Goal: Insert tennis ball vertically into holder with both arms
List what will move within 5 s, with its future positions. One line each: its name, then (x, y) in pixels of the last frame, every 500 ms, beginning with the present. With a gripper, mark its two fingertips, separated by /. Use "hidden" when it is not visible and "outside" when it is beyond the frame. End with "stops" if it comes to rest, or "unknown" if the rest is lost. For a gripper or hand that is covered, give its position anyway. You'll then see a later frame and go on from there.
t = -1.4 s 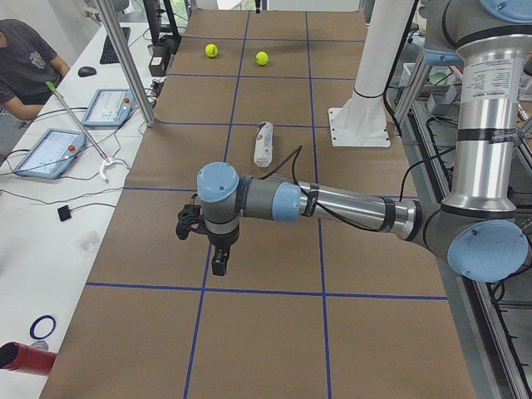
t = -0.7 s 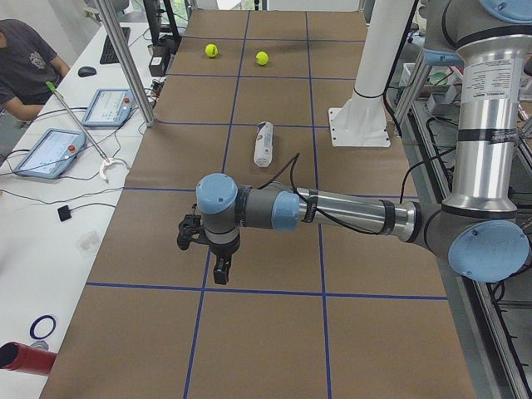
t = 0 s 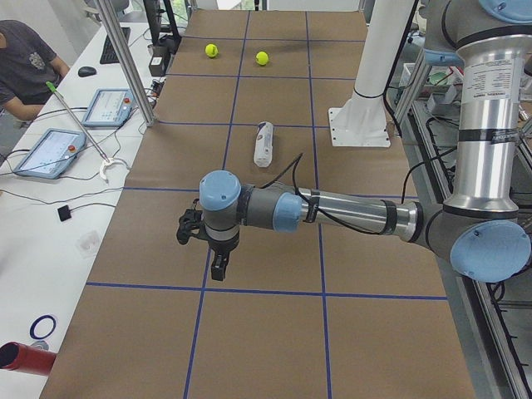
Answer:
robot's left gripper: (221, 275)/(229, 247) (206, 257)/(220, 232) (195, 222)/(214, 203) (209, 176)/(229, 163) (231, 132)/(250, 124) (247, 117)/(267, 115) (257, 117)/(276, 118) (259, 118)/(277, 121) (260, 121)/(278, 125) (259, 123)/(277, 127) (258, 126)/(276, 129)

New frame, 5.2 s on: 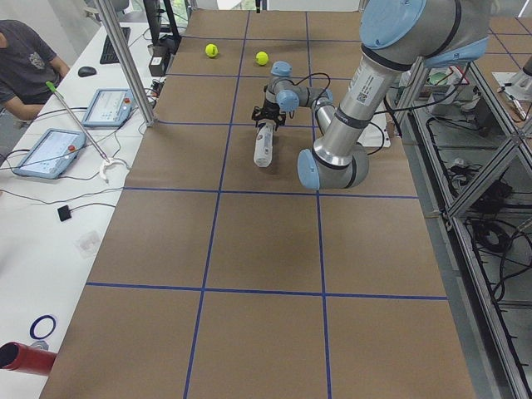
white tennis ball can: (263, 145) (263, 145) (263, 144) (259, 131) (254, 119) (252, 106) (251, 92) (250, 86) (251, 92) (251, 97) (251, 98)
robot's left gripper: (257, 127)/(275, 130) (257, 128)/(274, 132) (257, 130)/(274, 133) (255, 128)/(270, 131) (248, 108)/(263, 112) (239, 76)/(254, 76) (238, 60)/(251, 56) (239, 69)/(251, 63) (239, 79)/(250, 72) stops
robot's right gripper: (259, 11)/(259, 3) (259, 10)/(259, 3) (259, 10)/(259, 3) (259, 11)/(259, 4) (259, 11)/(259, 4) (258, 12)/(258, 5) (258, 17)/(256, 11) (257, 20)/(254, 14) (257, 28)/(255, 22) (259, 34)/(256, 28) (260, 38)/(257, 32)

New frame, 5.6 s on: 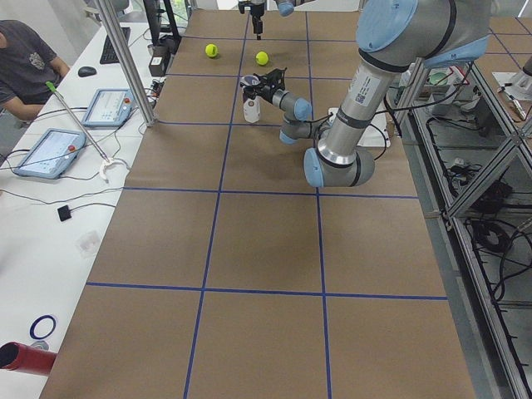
yellow tennis ball: (262, 58) (262, 58) (262, 58) (262, 58) (262, 58) (262, 58) (257, 55) (251, 52) (247, 50) (248, 53) (248, 63)
robot's right gripper: (260, 38)/(256, 32) (260, 39)/(256, 32) (262, 44)/(259, 37) (266, 54)/(262, 46) (265, 59)/(261, 51) (264, 61)/(260, 54) (261, 59)/(259, 53) (251, 52)/(250, 46) (245, 51)/(246, 46) (245, 55)/(248, 52) (245, 67)/(249, 63)

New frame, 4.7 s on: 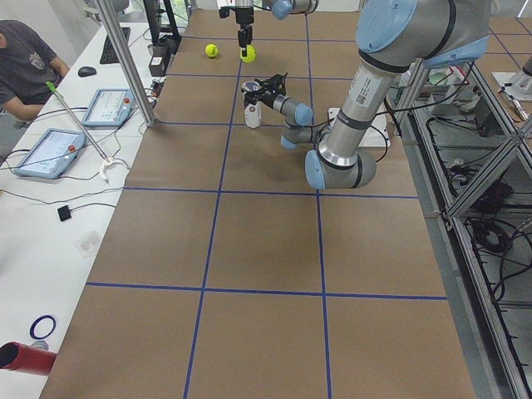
yellow tennis ball: (248, 54) (248, 68) (249, 73) (251, 76) (253, 84) (254, 120) stops
robot's right gripper: (246, 58)/(249, 54) (245, 71)/(249, 67) (247, 78)/(251, 73) (251, 82)/(255, 77) (251, 83)/(255, 77) (250, 82)/(255, 74) (246, 79)/(251, 71) (235, 64)/(238, 56) (221, 45)/(224, 36) (213, 43)/(217, 34) (210, 51)/(214, 40)

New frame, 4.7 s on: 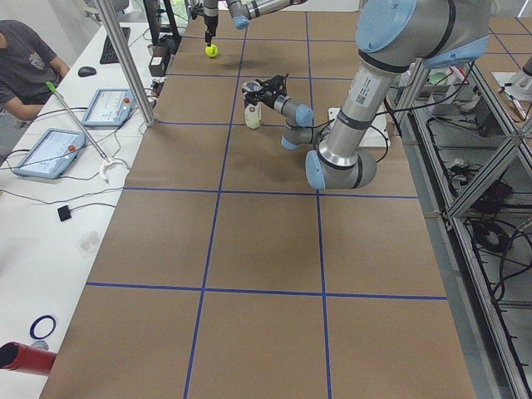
yellow tennis ball: (211, 51) (211, 51) (211, 51) (210, 49) (209, 47) (210, 46) (232, 45) (245, 56) (257, 67) (255, 73) (254, 89)
robot's right gripper: (211, 45)/(215, 35) (212, 53)/(215, 42) (213, 55)/(216, 44) (212, 54)/(214, 42) (210, 53)/(212, 44) (208, 49)/(211, 41) (226, 46)/(231, 41) (245, 59)/(252, 55) (254, 68)/(261, 65) (252, 75)/(259, 71) (248, 80)/(255, 76)

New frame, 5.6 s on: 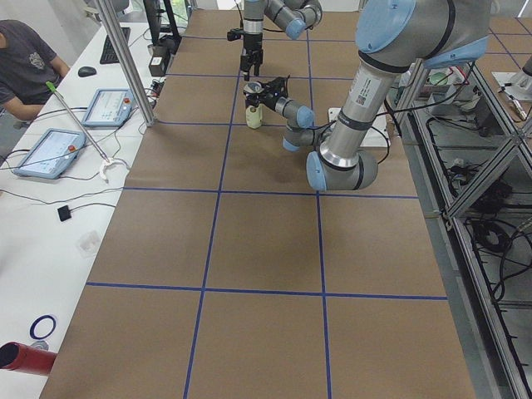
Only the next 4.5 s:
robot's left gripper: (244, 91)/(257, 83) (244, 91)/(257, 83) (244, 91)/(258, 82) (244, 99)/(259, 89) (236, 118)/(250, 107) (211, 143)/(222, 130) (183, 168)/(192, 154) (185, 208)/(193, 190) (205, 253)/(211, 235) (220, 268)/(220, 244)
robot's right gripper: (248, 82)/(256, 77) (247, 80)/(257, 75) (245, 74)/(255, 69) (241, 64)/(249, 58) (236, 51)/(242, 43) (235, 42)/(238, 33) (229, 37)/(232, 28) (233, 27)/(235, 20) (238, 21)/(239, 14) (242, 16)/(242, 9)

